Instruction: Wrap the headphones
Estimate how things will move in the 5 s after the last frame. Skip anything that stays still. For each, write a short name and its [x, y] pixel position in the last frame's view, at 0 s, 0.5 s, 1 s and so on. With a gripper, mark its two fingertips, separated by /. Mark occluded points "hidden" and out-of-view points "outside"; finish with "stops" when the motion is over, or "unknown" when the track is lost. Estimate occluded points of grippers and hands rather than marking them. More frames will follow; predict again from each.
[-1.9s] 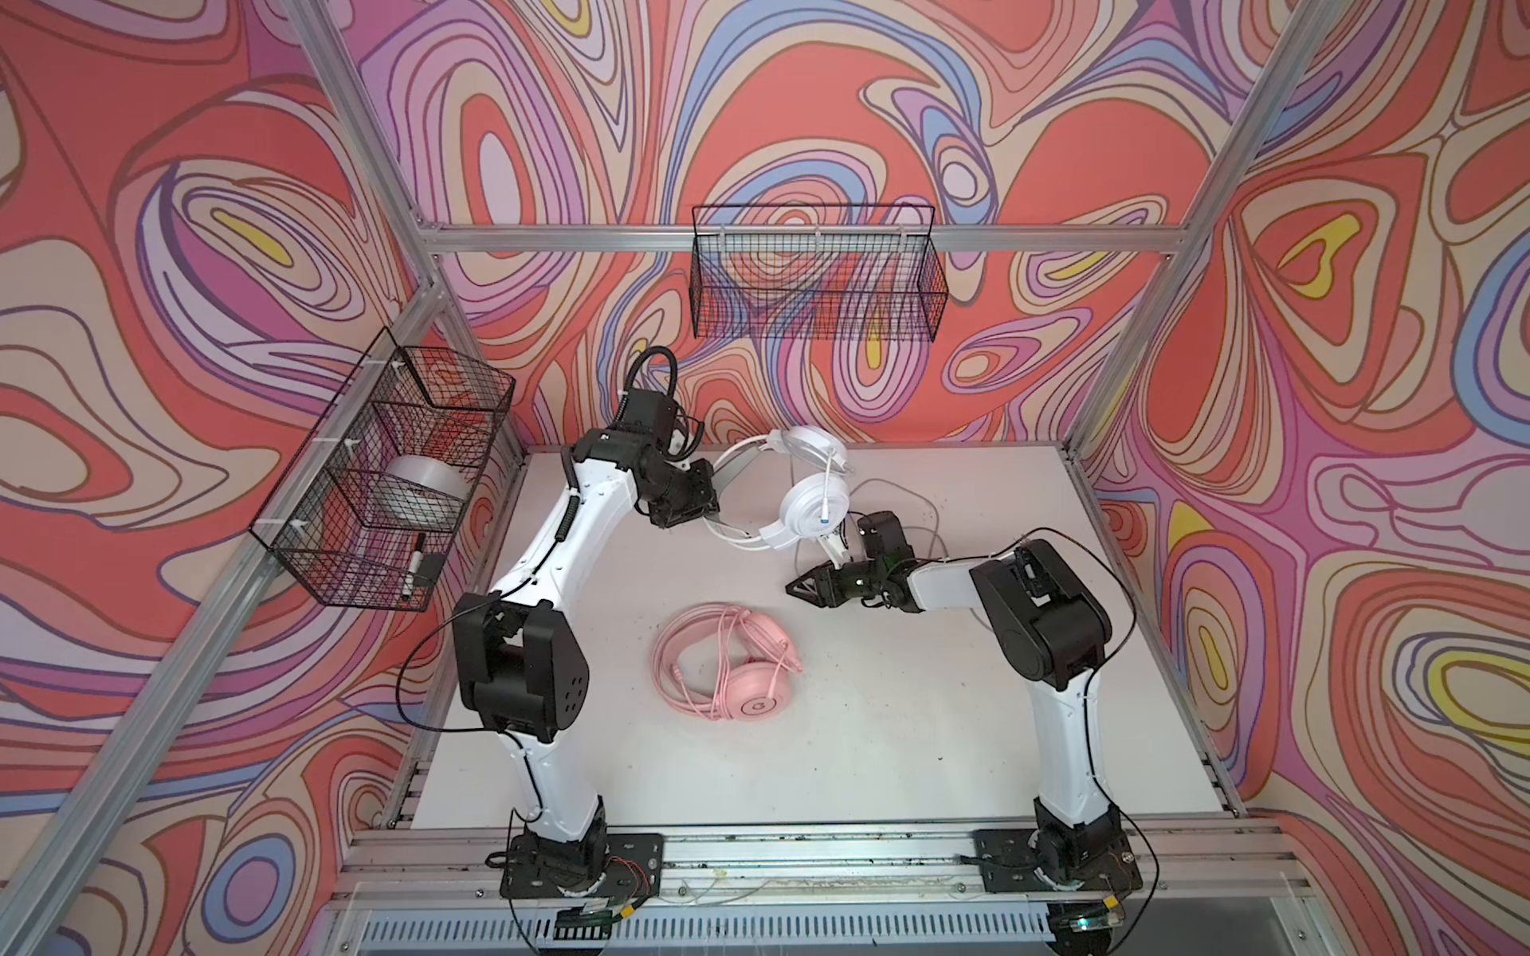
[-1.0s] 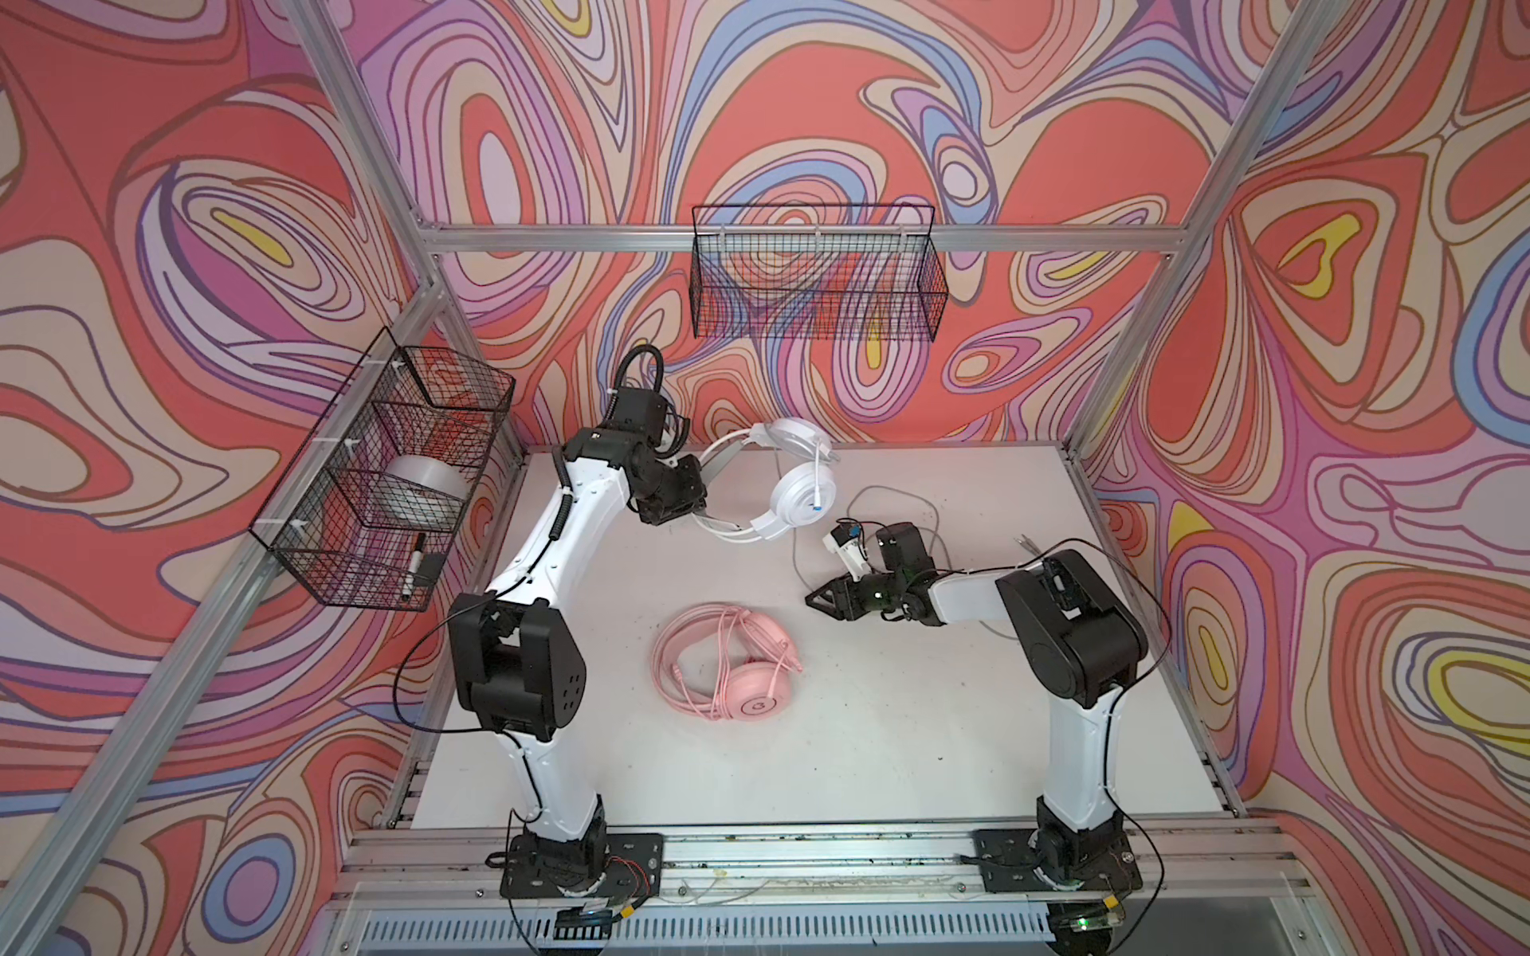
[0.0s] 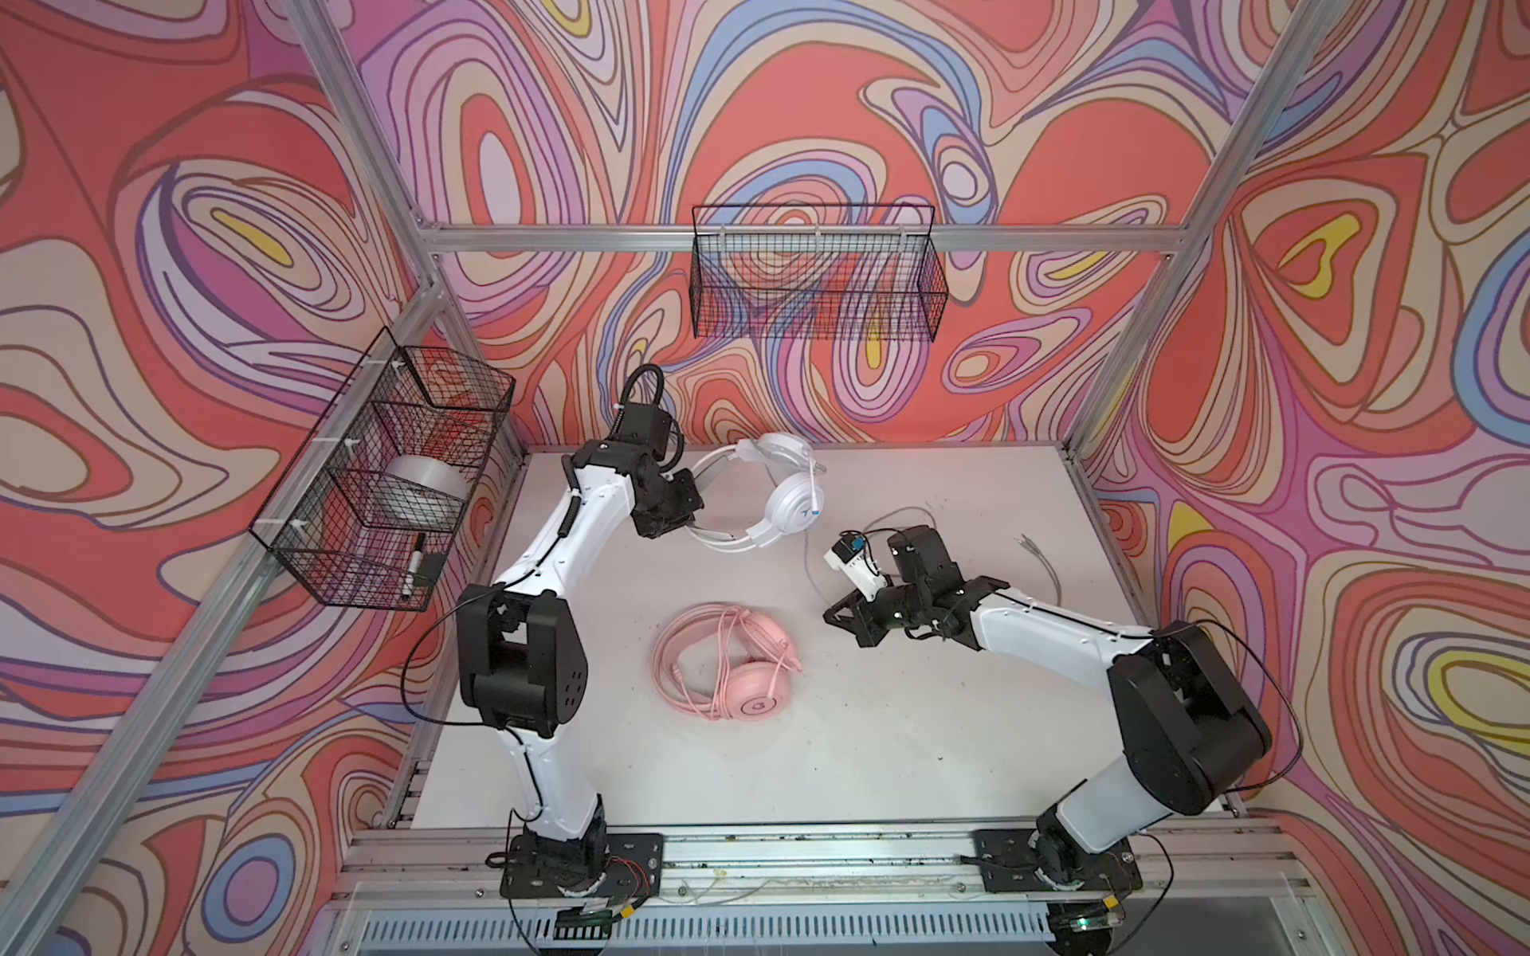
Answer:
white headphones with cable: [763, 495] [769, 505] [775, 515] [785, 525] [790, 538] [794, 543] [798, 547] [802, 554] [808, 562] [810, 553] [812, 550]
robot's left gripper: [691, 519]/[693, 518] [685, 529]/[688, 528] [689, 534]/[692, 532] [702, 531]/[705, 530] [703, 536]/[706, 536] [713, 538]/[716, 539] [727, 530]/[730, 531] [734, 529]/[737, 530] stops
robot's right gripper: [827, 617]/[828, 615] [832, 639]/[833, 638] [816, 635]/[818, 633] [822, 614]/[823, 611] [837, 602]/[838, 600] [838, 560]/[839, 557] [824, 523]/[825, 519] [830, 493]/[834, 484] [845, 475]/[852, 467] [894, 513]/[906, 510] [894, 511]/[913, 509]

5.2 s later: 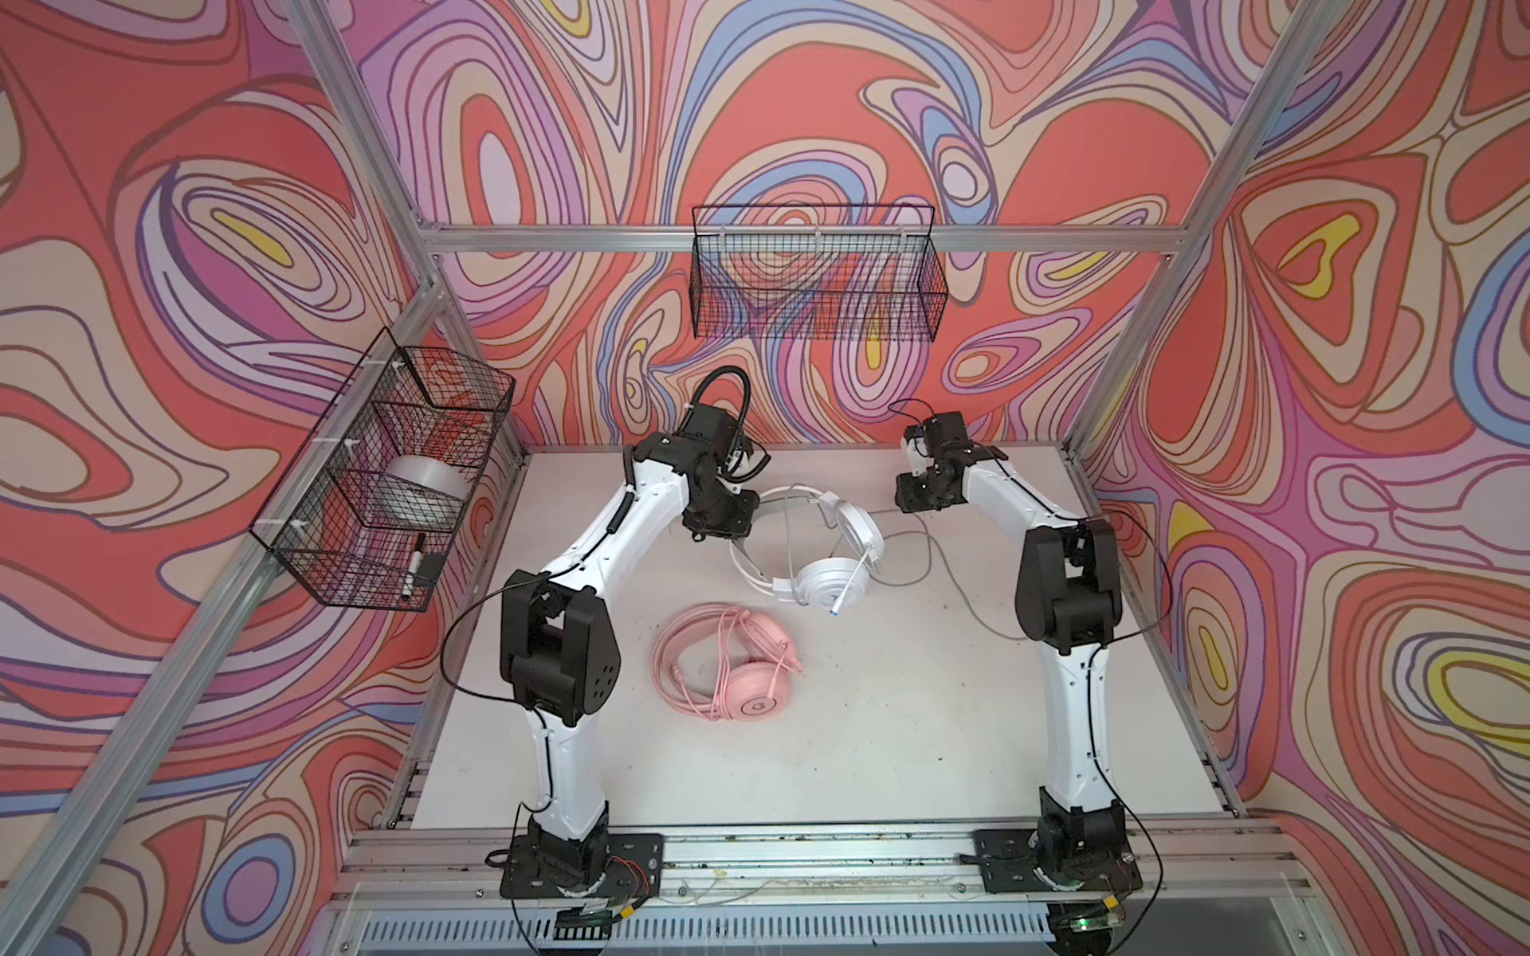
white headphones with cable: [813, 550] [810, 552] [809, 546] [807, 532] [806, 523] [805, 523] [802, 520] [799, 513] [794, 507] [794, 512] [807, 536]
robot's left gripper: [745, 532]/[748, 532] [743, 536]/[745, 537] [741, 538]/[744, 538] [734, 530]/[737, 530] [737, 524]/[740, 524] [737, 524]/[740, 524] [735, 524]/[738, 523] [728, 521]/[731, 521] [725, 505]/[728, 504] [716, 516]/[719, 515] [731, 529]/[735, 529]
robot's right gripper: [898, 500]/[918, 498] [915, 522]/[932, 520] [925, 527]/[927, 527] [930, 533]/[932, 533] [939, 534]/[946, 534] [939, 573]/[950, 571] [946, 578]/[947, 578] [943, 559]/[944, 558] [924, 573]/[925, 572] [892, 561]/[893, 559] [877, 507]/[878, 505]

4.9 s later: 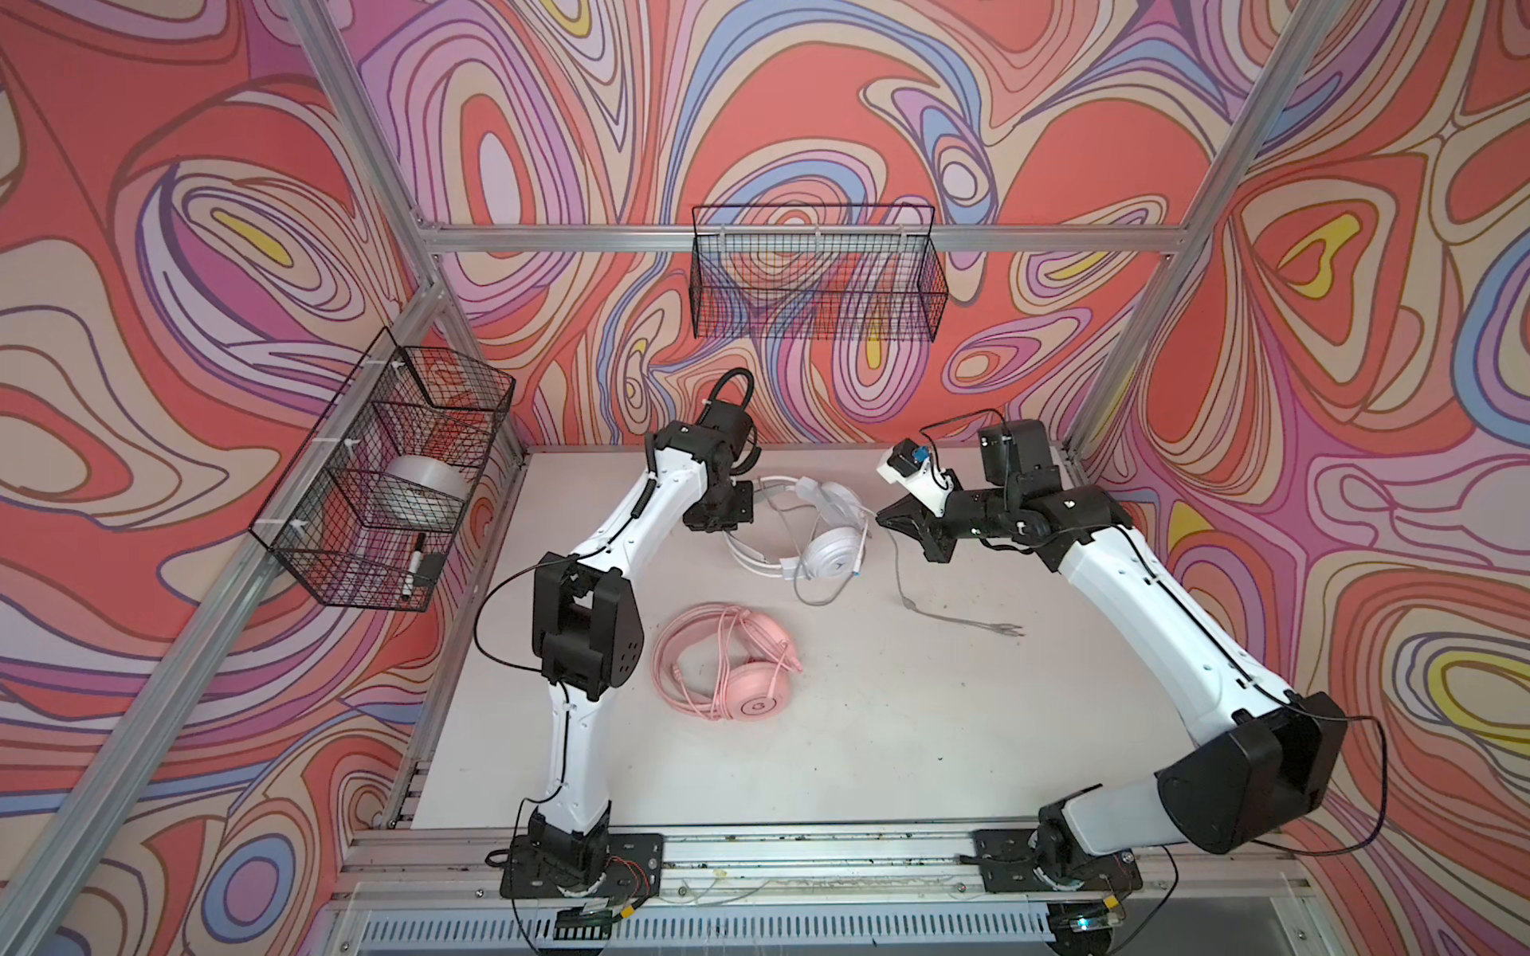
robot's right gripper: [879, 520]/[880, 518] [897, 473]/[898, 471] [934, 488]/[935, 488] [963, 515]/[965, 515] [962, 464]/[980, 464] [886, 461]/[901, 463] [820, 496]/[835, 497] [785, 517]/[800, 518] [774, 518]/[788, 518] [773, 520]/[778, 521] [791, 508]/[793, 508]

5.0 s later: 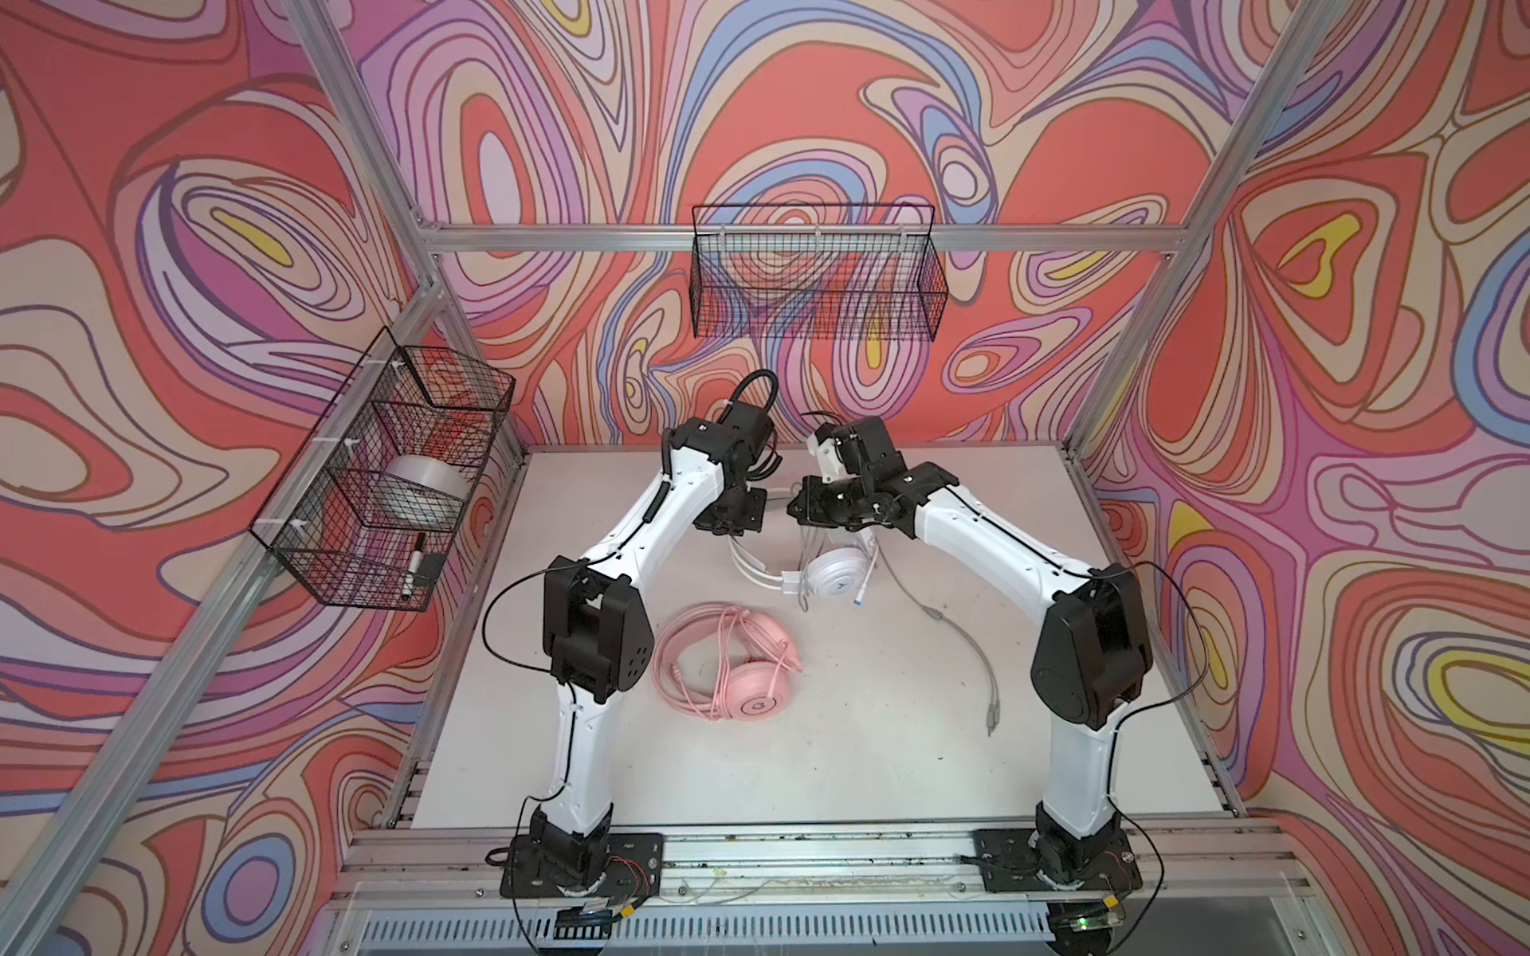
white headphones with cable: [810, 543] [810, 547] [813, 550] [817, 551] [822, 552] [827, 552] [830, 552] [830, 555] [830, 560] [819, 541] [801, 507]
robot's right gripper: [791, 508]/[793, 508] [793, 497]/[807, 499] [827, 465]/[851, 467] [910, 511]/[933, 514] [889, 551]/[909, 553] [876, 547]/[897, 549] [876, 560]/[898, 561] [875, 571]/[892, 569] [899, 567]/[901, 567] [965, 572]/[967, 572] [974, 592]/[976, 592]

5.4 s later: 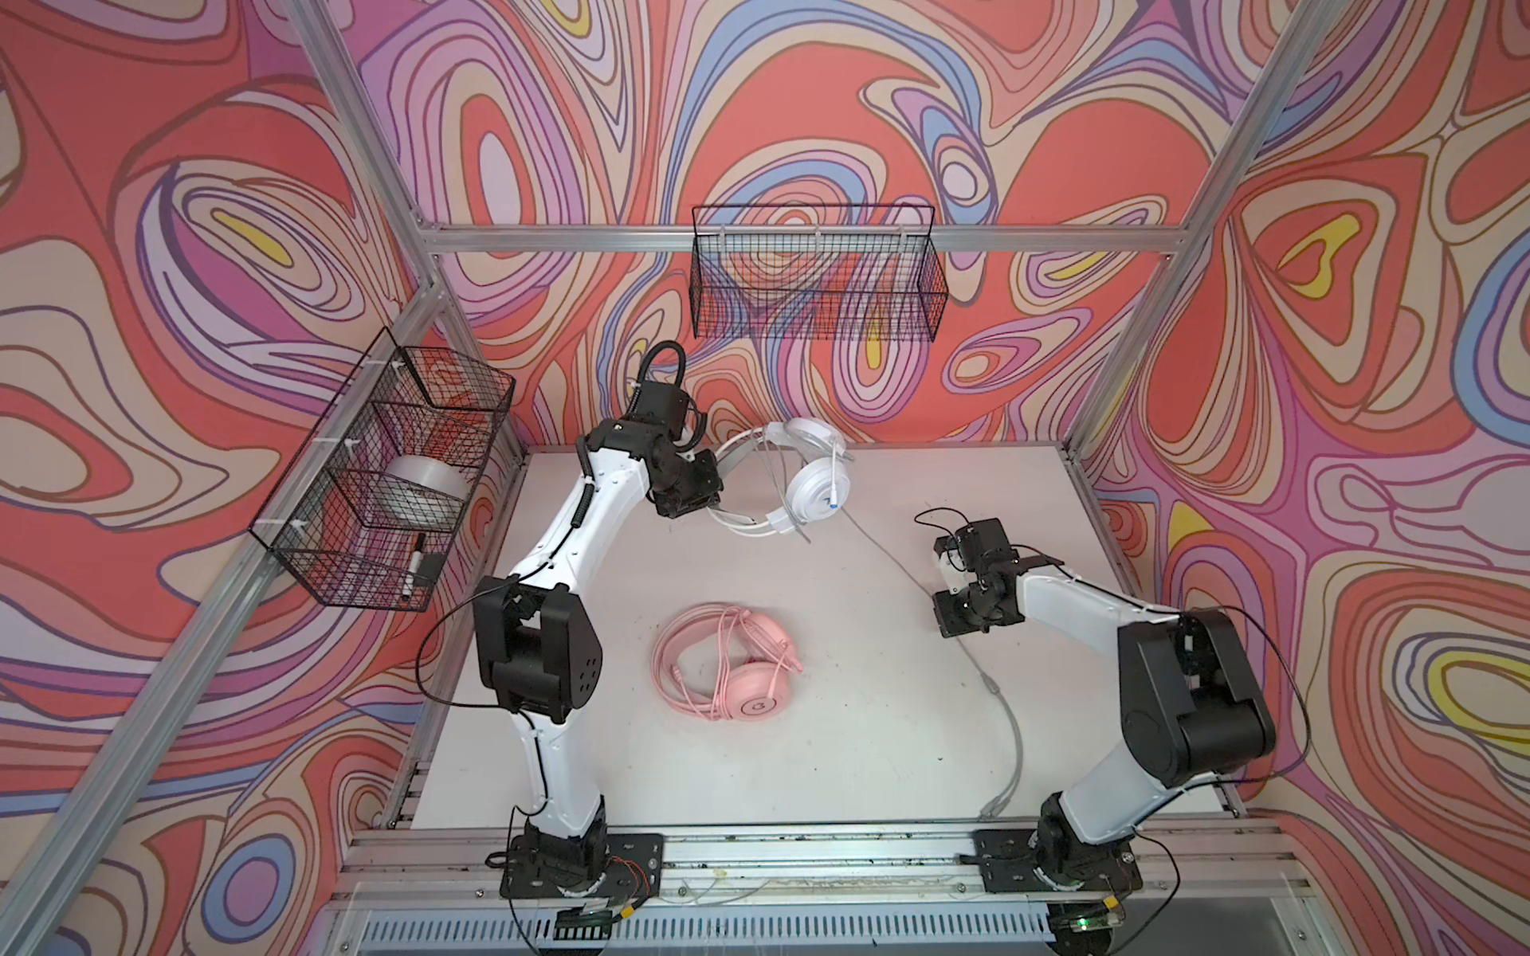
white headphones with cable: [787, 480] [772, 471] [766, 481] [759, 489] [752, 498] [747, 507] [741, 511] [748, 514] [790, 508] [815, 523] [830, 540]
robot's left gripper: [717, 500]/[719, 499] [702, 492]/[704, 491] [692, 499]/[695, 498] [688, 503]/[691, 502] [682, 513]/[685, 512] [679, 521]/[681, 520] [673, 523]/[676, 522] [683, 520]/[685, 520] [723, 492]/[726, 492] [753, 498]/[756, 499] [772, 509]/[774, 510]
robot's right gripper: [946, 620]/[947, 620] [898, 614]/[899, 612] [884, 602]/[885, 599] [882, 590]/[882, 588] [880, 567]/[881, 564] [885, 544]/[885, 541] [890, 535]/[890, 532] [880, 509]/[880, 506] [885, 452]/[886, 450] [895, 414]/[896, 412] [907, 421]/[908, 419]

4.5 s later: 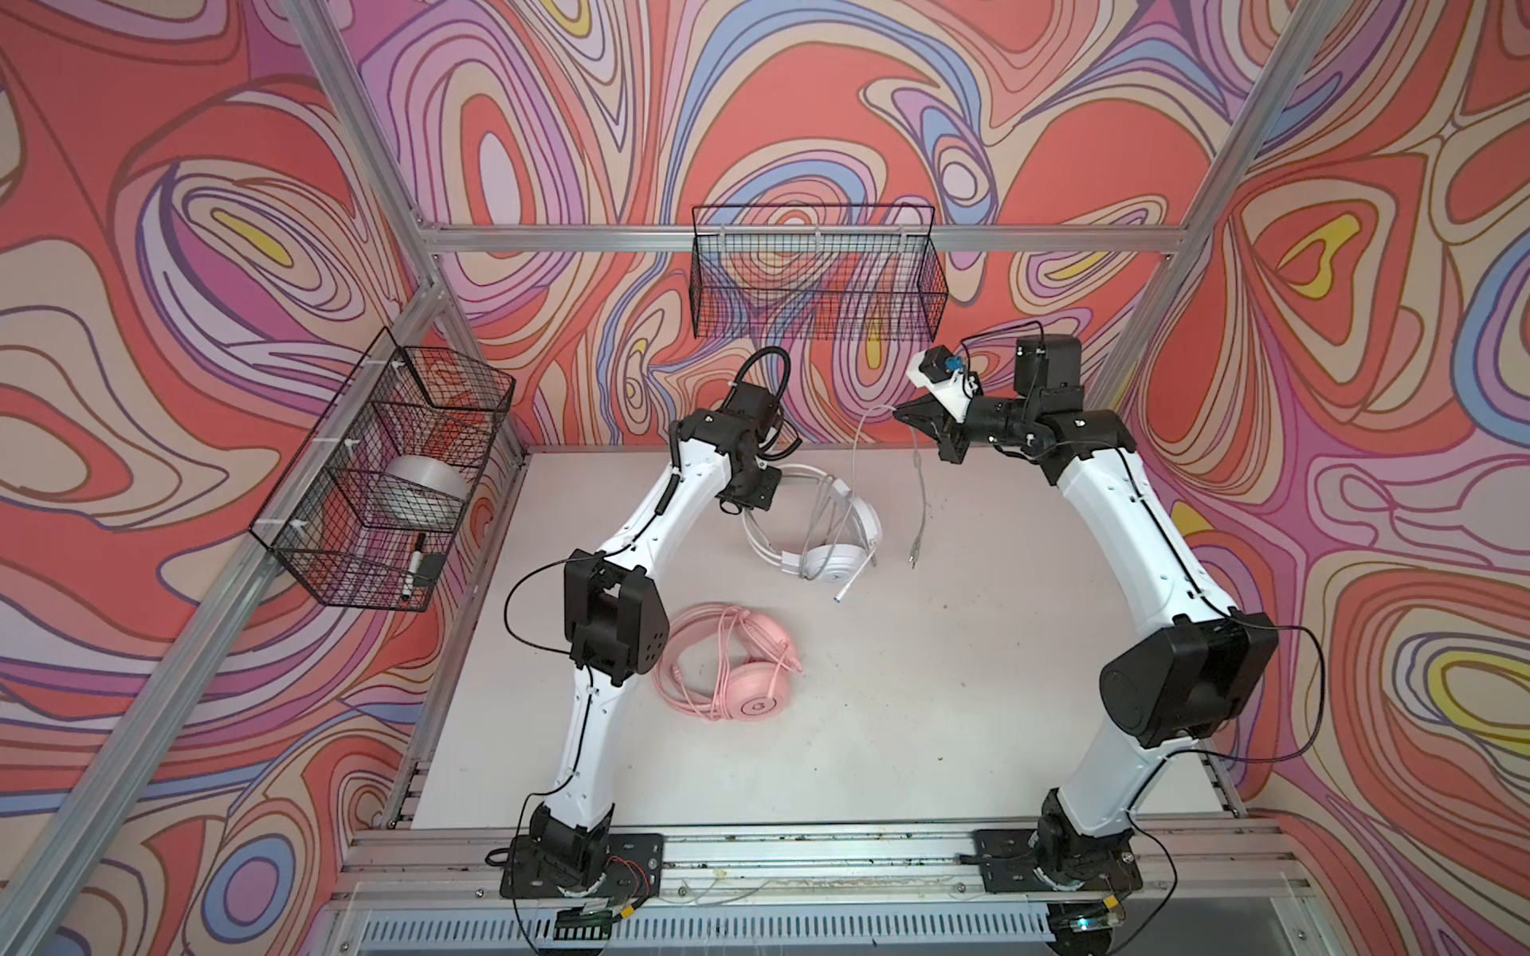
white headphones with cable: [815, 523] [830, 540] [836, 549] [841, 557] [833, 549] [825, 540] [819, 543] stops
robot's left gripper: [753, 498]/[756, 499] [772, 509]/[774, 510] [780, 509]/[783, 510] [773, 542]/[776, 542] [760, 551]/[763, 551] [758, 551]/[760, 550] [751, 553]/[754, 552] stops
robot's right gripper: [895, 414]/[896, 412] [907, 421]/[908, 419] [900, 466]/[901, 465] [889, 534]/[891, 534] [893, 560]/[907, 563] [925, 563]/[939, 567] [901, 635]/[921, 640] [900, 676]/[922, 683] [892, 681]/[912, 688] [902, 684]/[910, 685] [905, 684]/[908, 685]

